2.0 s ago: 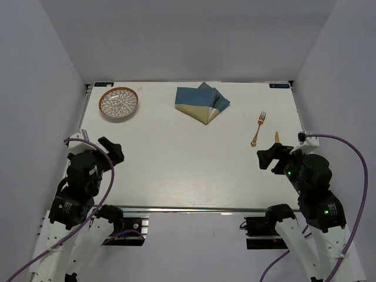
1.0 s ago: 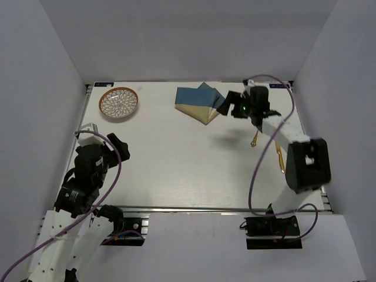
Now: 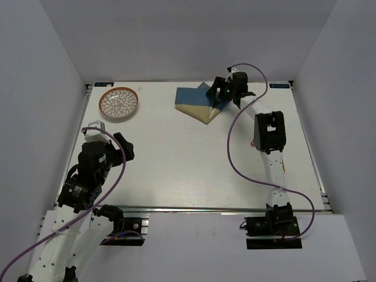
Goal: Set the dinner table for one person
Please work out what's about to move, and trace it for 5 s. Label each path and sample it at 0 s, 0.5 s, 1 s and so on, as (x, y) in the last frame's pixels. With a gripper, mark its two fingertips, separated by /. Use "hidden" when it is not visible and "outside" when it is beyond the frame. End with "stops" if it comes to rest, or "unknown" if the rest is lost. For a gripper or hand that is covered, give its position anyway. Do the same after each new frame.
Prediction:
blue and tan checked placemat: (201, 103) (201, 103) (201, 104) (198, 109) (191, 153) (191, 153) (191, 153) (191, 153) (191, 153) (192, 153) (195, 153)
robot's left gripper: (111, 149)/(131, 144) (111, 149)/(131, 144) (111, 149)/(131, 144) (112, 149)/(132, 144) (110, 150)/(131, 144) (131, 158)/(147, 150) (135, 167)/(151, 158) (134, 168)/(150, 159) (134, 168)/(150, 159) (145, 171)/(160, 161) (156, 174)/(166, 165)
robot's right gripper: (208, 93)/(219, 95) (208, 88)/(219, 90) (211, 91)/(212, 91) (202, 94)/(202, 94) (196, 182)/(200, 172) (199, 181)/(209, 181) (182, 186)/(193, 190) (184, 186)/(194, 190) (190, 184)/(190, 184) (194, 178)/(194, 178) (206, 178)/(206, 178)

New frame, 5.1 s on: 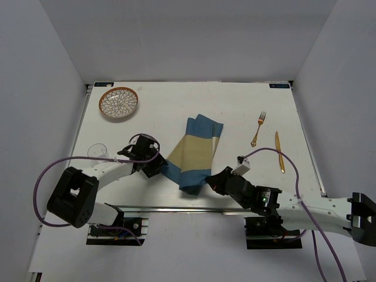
blue and tan checked placemat: (195, 153) (198, 154) (191, 119) (204, 95) (185, 112) (187, 147) (187, 147) (186, 147) (187, 147) (187, 147) (190, 140)
robot's left gripper: (158, 172)/(167, 164) (166, 166)/(166, 166) (151, 94)/(151, 94) (146, 63)/(146, 63) (140, 122)/(140, 122) (129, 163)/(140, 149) (135, 176)/(148, 162) (132, 188)/(145, 173) (132, 186)/(144, 172) (139, 173)/(139, 173) (136, 138)/(136, 138)
robot's right gripper: (206, 178)/(206, 178) (210, 177)/(210, 177) (238, 120)/(238, 120) (245, 47)/(245, 47) (244, 118)/(244, 118) (232, 148)/(247, 150) (233, 170)/(246, 178) (235, 177)/(236, 178) (237, 176)/(237, 176) (235, 170)/(235, 170) (238, 144)/(238, 144)

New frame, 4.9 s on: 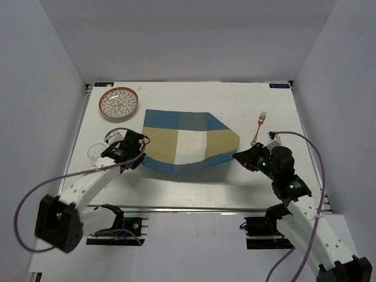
blue and tan checked placemat: (188, 141) (195, 135) (187, 84) (188, 124) (190, 142) (190, 142) (195, 138) (196, 133) stops
robot's left gripper: (139, 159)/(139, 159) (128, 106)/(128, 106) (140, 51)/(140, 51) (139, 121)/(139, 121) (131, 173)/(142, 160) (138, 166)/(154, 157) (144, 162)/(160, 154) (148, 157)/(163, 149) (148, 156)/(163, 149) (148, 156)/(164, 148) (147, 144)/(163, 135)
robot's right gripper: (234, 154)/(234, 154) (253, 105)/(253, 105) (238, 50)/(238, 50) (235, 122)/(235, 122) (232, 154)/(245, 158) (215, 142)/(231, 145) (220, 142)/(236, 143) (220, 132)/(236, 132) (220, 130)/(236, 130) (219, 130)/(236, 130) (219, 115)/(236, 116)

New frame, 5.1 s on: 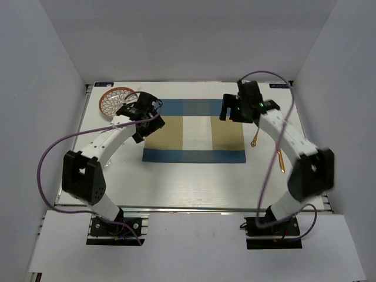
patterned plate with brown rim: (119, 103) (119, 103) (119, 103) (119, 103) (128, 95) (161, 76) (200, 132) (200, 129) (198, 127) stops
robot's left gripper: (143, 138)/(158, 127) (118, 123)/(125, 106) (116, 129)/(120, 113) (115, 124)/(118, 113) (119, 112)/(119, 112) (152, 86)/(152, 86) (182, 136)/(182, 136) (184, 133)/(184, 133) (180, 131)/(182, 130) (161, 117)/(176, 107) (96, 140)/(108, 122)
robot's right gripper: (220, 117)/(237, 119) (222, 162)/(227, 151) (234, 187)/(235, 171) (232, 191)/(234, 175) (231, 186)/(234, 173) (239, 166)/(251, 164) (238, 167)/(251, 167) (238, 170)/(250, 170) (236, 173)/(248, 172) (235, 172)/(247, 170) (230, 165)/(242, 164)

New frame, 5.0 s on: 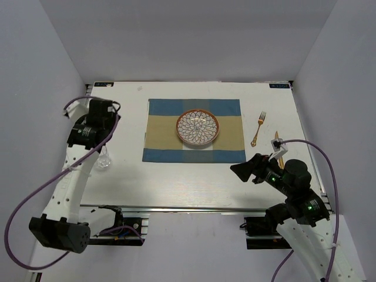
clear drinking glass: (100, 156) (100, 156) (100, 156) (129, 148) (164, 140) (197, 133) (197, 133) (208, 114) (225, 94) (227, 98) (229, 102)
robot's left gripper: (99, 137)/(111, 118) (85, 166)/(93, 148) (93, 164)/(97, 153) (109, 143)/(109, 143) (171, 137)/(172, 137) (189, 135)/(190, 134) (183, 134)/(196, 132) (145, 140)/(166, 134) (125, 159)/(147, 157) stops
robot's right gripper: (231, 166)/(243, 165) (222, 168)/(231, 165) (221, 172)/(229, 167) (219, 155)/(229, 154) (190, 120)/(204, 116) (200, 128)/(213, 125) (205, 128)/(206, 128) (216, 107)/(217, 107) (239, 94)/(239, 95) (237, 97)/(238, 97) (231, 94)/(247, 98)

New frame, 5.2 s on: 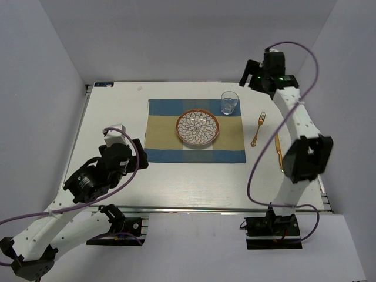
gold knife: (280, 152) (280, 152) (280, 152) (279, 152) (279, 151) (272, 151) (245, 139) (239, 140) (237, 139) stops
robot's right gripper: (241, 83)/(258, 88) (270, 125)/(286, 134) (270, 152)/(285, 161) (272, 157)/(287, 164) (279, 157)/(279, 157) (270, 157)/(271, 157) (245, 145)/(247, 145) (239, 146)/(240, 146) (236, 144)/(238, 144) (234, 143)/(239, 144) (232, 133)/(245, 136)

